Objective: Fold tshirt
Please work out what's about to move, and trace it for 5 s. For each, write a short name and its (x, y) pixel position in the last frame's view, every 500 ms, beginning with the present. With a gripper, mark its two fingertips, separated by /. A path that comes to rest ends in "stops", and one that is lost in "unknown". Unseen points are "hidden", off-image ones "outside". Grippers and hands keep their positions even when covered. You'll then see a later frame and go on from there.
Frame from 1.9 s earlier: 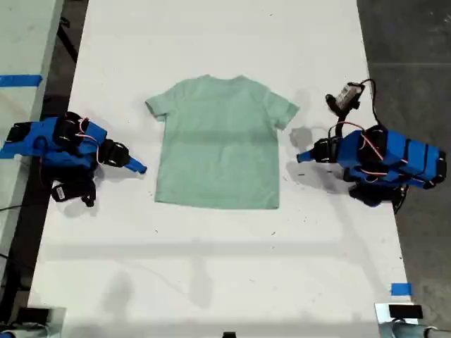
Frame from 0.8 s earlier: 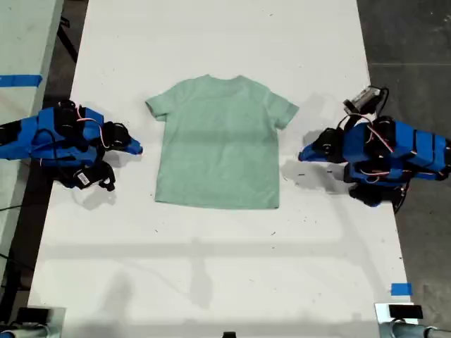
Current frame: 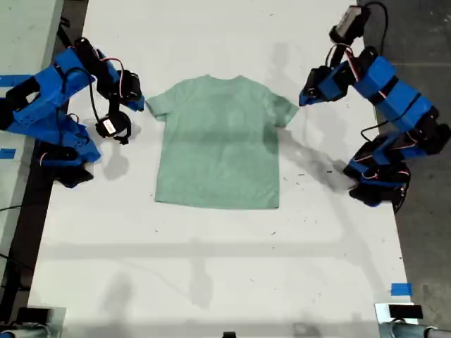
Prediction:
left gripper: (142, 108)/(140, 110) (145, 94)/(141, 96) (146, 86)/(142, 88) (145, 86)/(142, 88) (145, 87)/(142, 89) (146, 88)/(142, 90) (146, 88)/(142, 90) (146, 89)/(142, 91) (152, 90)/(145, 92) (164, 94)/(152, 96) (176, 97)/(159, 99)
right gripper: (300, 104)/(302, 105) (297, 90)/(306, 91) (289, 90)/(307, 90) (278, 106)/(300, 106) (284, 112)/(294, 112) (274, 104)/(277, 105) (252, 97)/(260, 99) (232, 99)/(254, 103) (224, 102)/(255, 106) (234, 105)/(265, 108) (245, 107)/(275, 110)

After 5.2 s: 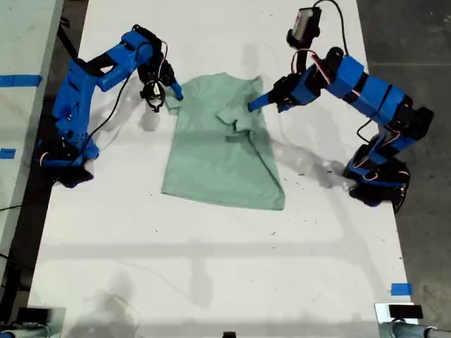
mint green t-shirt: (221, 145) (214, 140) (209, 138) (212, 142) stops
left gripper: (181, 99)/(161, 101) (177, 89)/(166, 91) (182, 86)/(178, 88) (217, 102)/(207, 102) (220, 104)/(186, 99) (196, 132)/(165, 125) (192, 151)/(162, 146) (192, 154)/(163, 149) stops
right gripper: (249, 108)/(279, 111) (254, 110)/(284, 114) (260, 111)/(290, 116) (267, 112)/(296, 118) (269, 116)/(297, 122) (263, 138)/(290, 140) (257, 161)/(282, 159) (254, 167)/(273, 166) (252, 167)/(263, 166) (249, 166)/(252, 166) (241, 162)/(254, 163)

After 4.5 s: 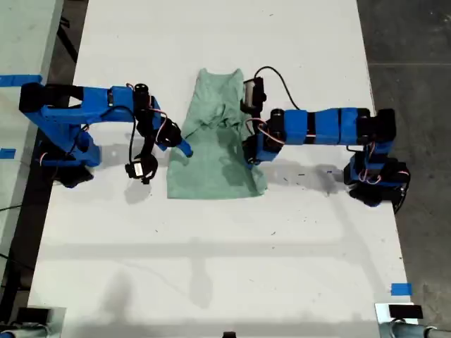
mint green t-shirt: (217, 142) (216, 142) (215, 142) (213, 142) (208, 142) (200, 142) (209, 139) stops
left gripper: (191, 156)/(163, 150) (189, 156)/(162, 151) (187, 157)/(161, 151) (184, 157)/(162, 153) (175, 156)/(167, 156) (173, 150)/(170, 151) (209, 156)/(206, 157) (207, 164)/(195, 162) (195, 171)/(173, 166) (189, 177)/(165, 172) (194, 182)/(179, 180)
right gripper: (249, 166)/(252, 166) (241, 162)/(254, 163) (232, 159)/(255, 159) (226, 156)/(257, 156) (227, 157)/(259, 157) (228, 159)/(259, 159) (228, 160)/(259, 160) (228, 168)/(259, 167) (228, 176)/(259, 174) (222, 184)/(252, 181) (213, 190)/(239, 186)

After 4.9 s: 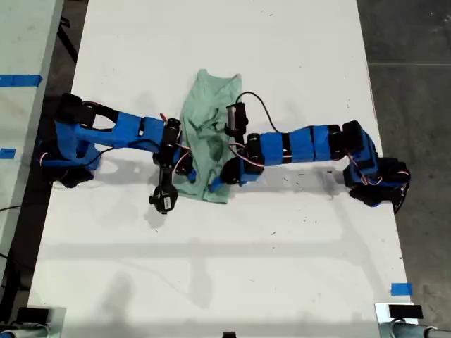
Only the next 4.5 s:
mint green t-shirt: (209, 138) (213, 147) (216, 156) (220, 159) (227, 134) (229, 120) (230, 115) stops
left gripper: (193, 181)/(178, 179) (196, 188)/(184, 187) (198, 194)/(191, 194) (200, 187)/(197, 188) (200, 123)/(197, 125) (201, 108)/(195, 109) (202, 99)/(184, 97) (191, 107)/(171, 105) (172, 130)/(160, 130) (154, 154)/(148, 156)
right gripper: (211, 189)/(239, 185) (222, 193)/(241, 191) (234, 197)/(244, 197) (245, 188)/(248, 189) (256, 126)/(259, 127) (254, 109)/(261, 109) (249, 98)/(269, 102) (256, 107)/(279, 113) (271, 131)/(285, 136) (286, 155)/(291, 158)

